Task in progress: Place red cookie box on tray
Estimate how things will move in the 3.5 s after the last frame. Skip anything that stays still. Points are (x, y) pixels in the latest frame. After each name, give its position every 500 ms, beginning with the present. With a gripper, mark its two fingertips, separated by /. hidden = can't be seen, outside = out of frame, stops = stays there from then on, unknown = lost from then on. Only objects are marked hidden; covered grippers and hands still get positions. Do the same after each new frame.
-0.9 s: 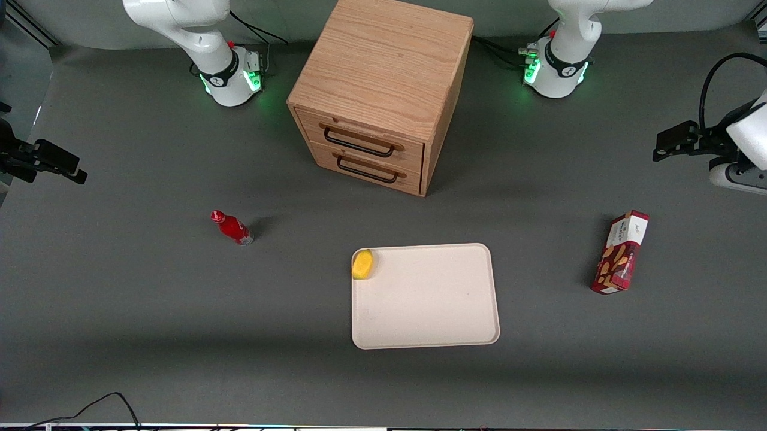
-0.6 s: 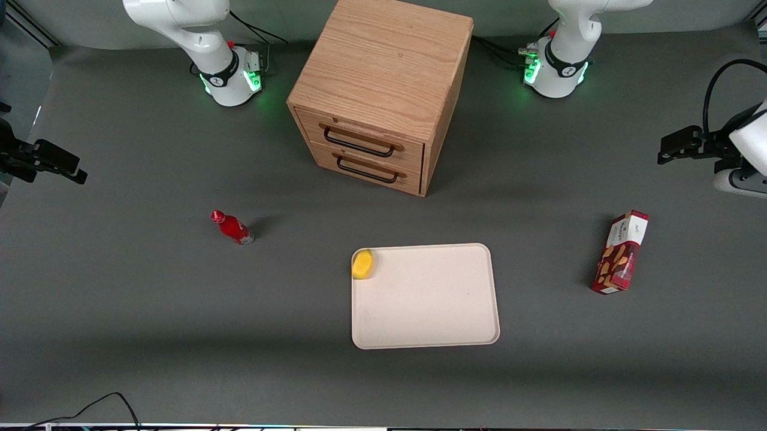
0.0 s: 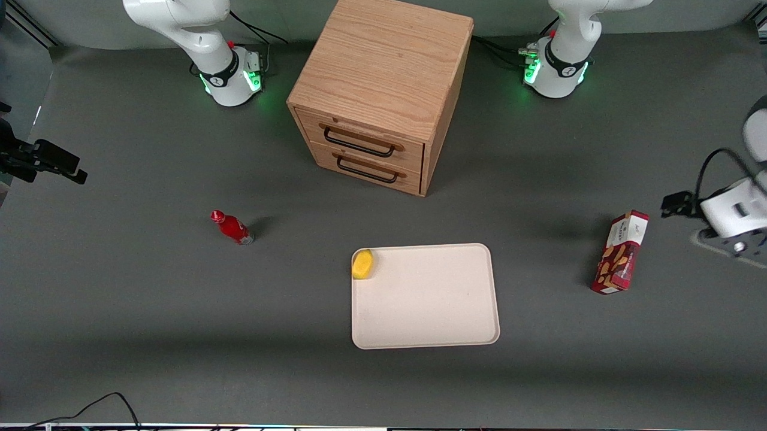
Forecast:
red cookie box: (621, 253) (621, 250) (623, 235) (625, 220) (554, 253) (483, 288) stops
gripper: (666, 213)/(711, 228) (610, 251)/(643, 263) (622, 259)/(628, 261) (634, 231)/(640, 232) (506, 264)/(512, 264) (484, 294)/(490, 293) (515, 263)/(554, 260) (665, 179)/(717, 188)

